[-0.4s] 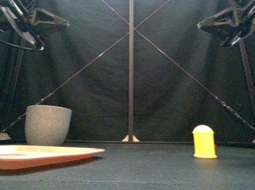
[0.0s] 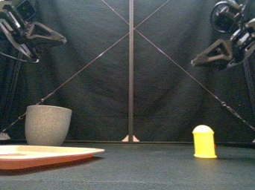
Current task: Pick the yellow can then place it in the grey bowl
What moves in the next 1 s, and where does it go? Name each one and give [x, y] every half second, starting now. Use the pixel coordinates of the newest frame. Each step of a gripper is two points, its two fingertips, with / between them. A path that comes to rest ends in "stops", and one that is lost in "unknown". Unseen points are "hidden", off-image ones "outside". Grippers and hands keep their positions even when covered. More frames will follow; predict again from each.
left gripper: [66, 40]/[65, 42] [69, 33]/[67, 35] [69, 32]/[67, 34]
right gripper: [192, 63]/[193, 65] [193, 109]/[190, 106] [194, 120]/[189, 117]

